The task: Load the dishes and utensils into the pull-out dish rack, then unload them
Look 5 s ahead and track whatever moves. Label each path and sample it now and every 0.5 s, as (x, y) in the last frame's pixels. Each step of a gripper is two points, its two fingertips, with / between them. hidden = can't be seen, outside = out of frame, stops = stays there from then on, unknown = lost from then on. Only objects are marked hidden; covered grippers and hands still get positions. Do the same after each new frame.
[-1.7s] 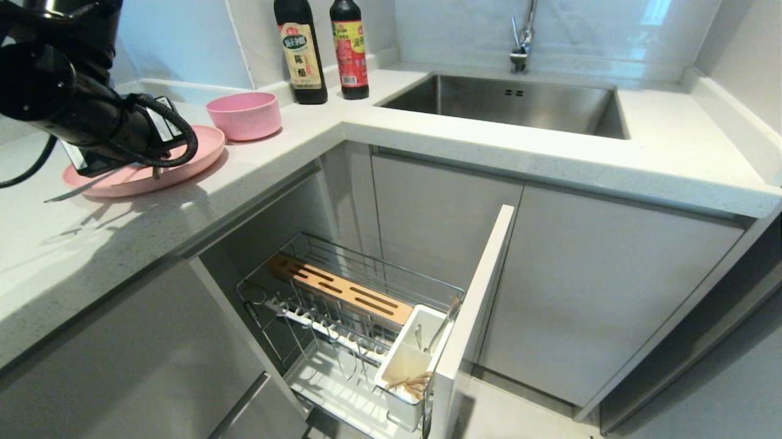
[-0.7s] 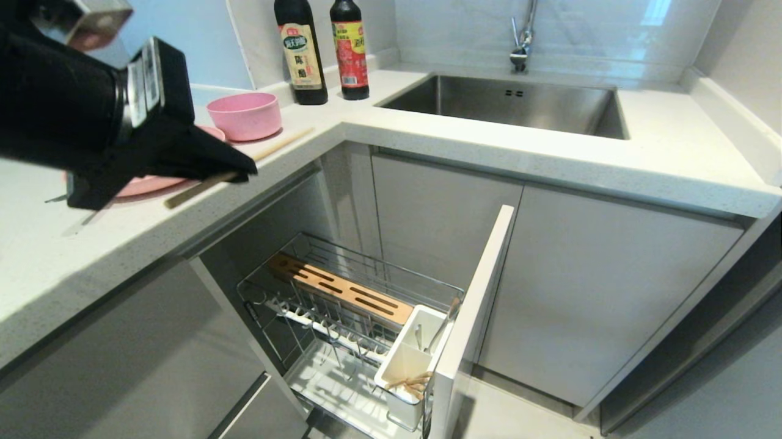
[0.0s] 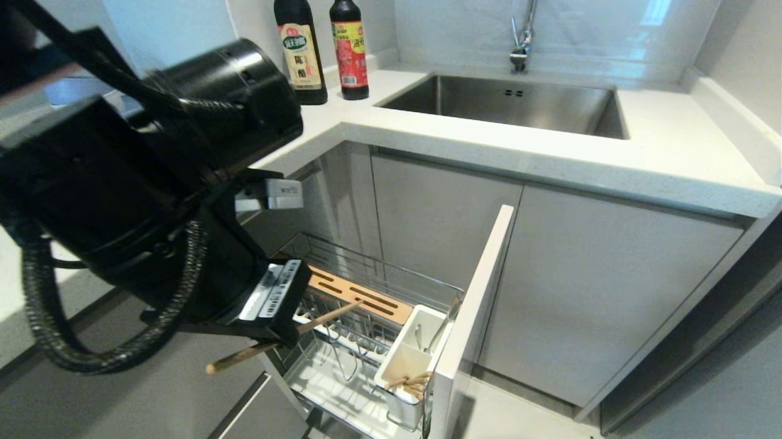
wooden chopstick: (285, 335) (320, 353) (354, 371) (371, 376) (385, 380) (393, 383) stops
robot's left gripper: (281, 347)/(286, 348) (330, 368)/(334, 369) (348, 385)/(352, 386) (364, 386)/(367, 386) (381, 384)/(384, 385) (388, 387)/(391, 387) (391, 384)/(394, 385) (388, 384)/(397, 385) (369, 373)/(414, 379) (367, 336)/(380, 337) (321, 270)/(323, 270)

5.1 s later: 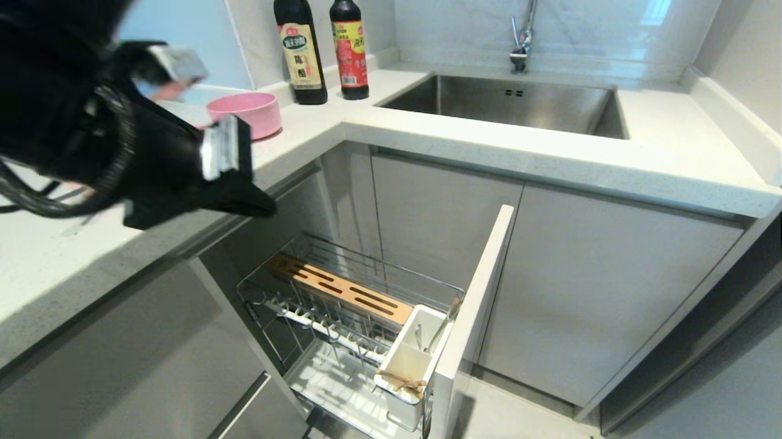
robot's left gripper: (285, 230)/(287, 230) outside outside outside outside/(37, 160) (5, 185)/(89, 178) (47, 171)/(125, 160) (76, 179)/(149, 168) (90, 182)/(162, 172) (98, 185)/(168, 174) (116, 183)/(151, 178)

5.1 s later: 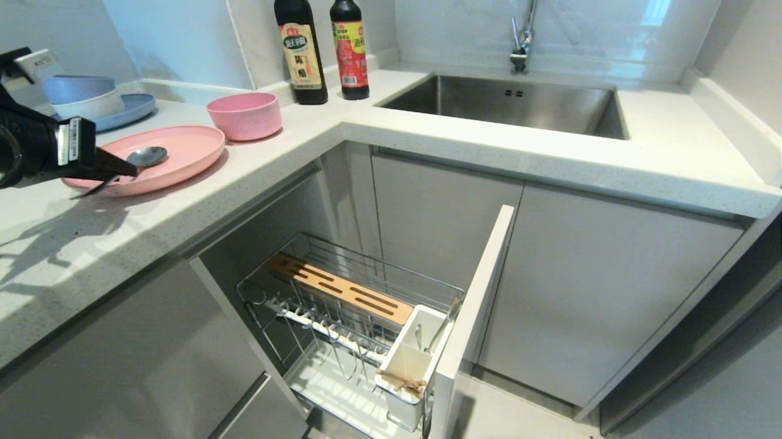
metal spoon: (125, 171) (129, 167) (132, 164) (133, 171) (133, 171) (133, 171) (133, 171) (132, 171) (133, 172) (130, 167) (121, 106)
robot's left gripper: (120, 183)/(147, 179) (137, 184)/(138, 184) (118, 136)/(119, 135) (128, 117)/(130, 117) (68, 160)/(118, 151) (72, 178)/(149, 167) (92, 185)/(172, 173) (96, 188)/(178, 176) (128, 184)/(150, 181) (135, 181)/(139, 180) (130, 123)/(133, 122)

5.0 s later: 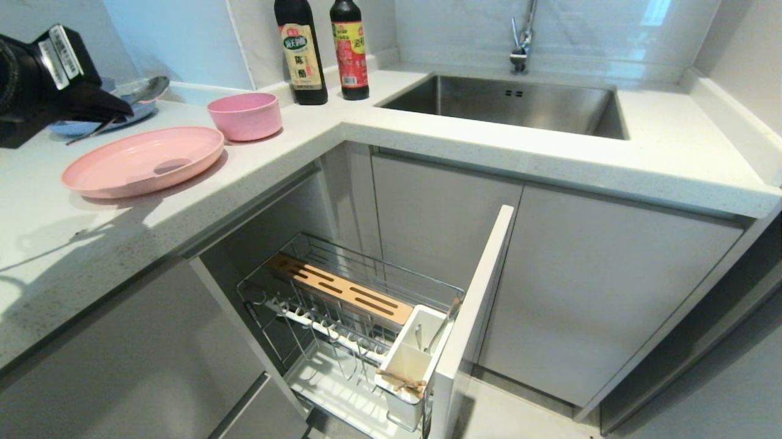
metal spoon: (121, 106) (214, 205) (301, 294) (344, 320) (369, 328) (380, 328) (391, 328) (401, 329) (409, 334) (413, 336) (416, 338)
robot's left gripper: (130, 123)/(133, 122) (251, 181)/(254, 180) (307, 304)/(310, 304) (344, 332)/(346, 333) (367, 336)/(370, 337) (376, 336)/(378, 337) (385, 338)/(387, 339) (396, 332)/(397, 333) (401, 338)/(402, 340) (403, 342)/(404, 344) (405, 345)/(406, 347)

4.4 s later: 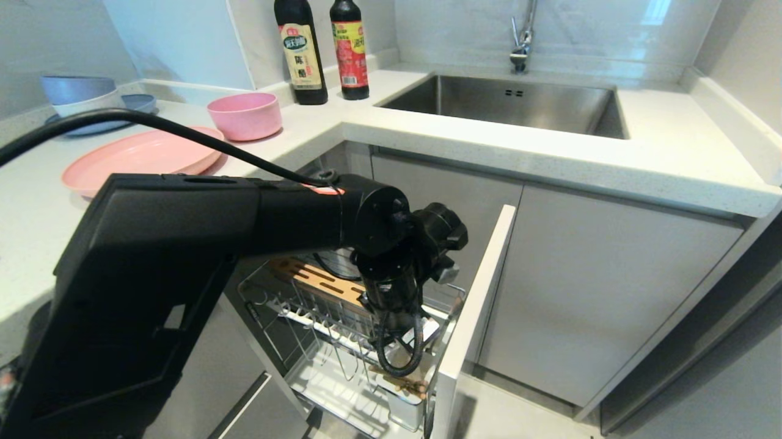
robot's left gripper: (403, 340)/(405, 342) (404, 344)/(406, 346) (410, 347)/(412, 349) (415, 348)/(416, 350) (418, 342)/(418, 343) (420, 340)/(421, 340) (423, 299)/(424, 299) (401, 227)/(402, 227) (310, 86)/(312, 86) (211, 26)/(212, 25) (210, 63)/(211, 63)

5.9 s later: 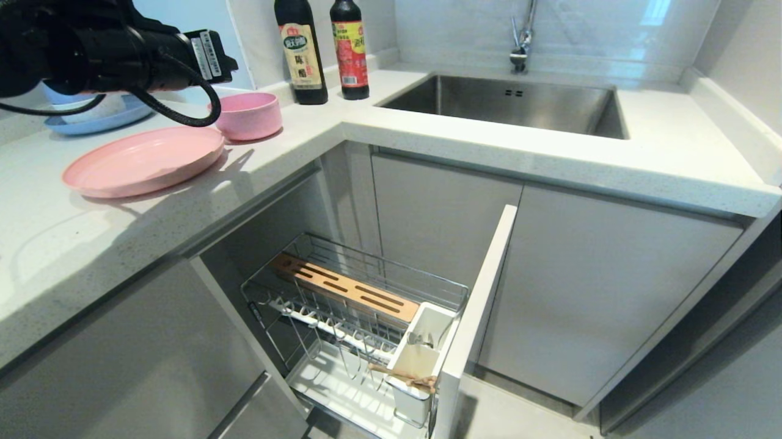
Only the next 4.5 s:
robot's left gripper: (224, 73)/(240, 72) (221, 84)/(268, 85) (220, 105)/(275, 111) (226, 115)/(283, 122) (227, 110)/(286, 117) (236, 102)/(294, 112) (245, 108)/(301, 118) (249, 106)/(305, 117) (253, 115)/(308, 125) (255, 119)/(309, 129)

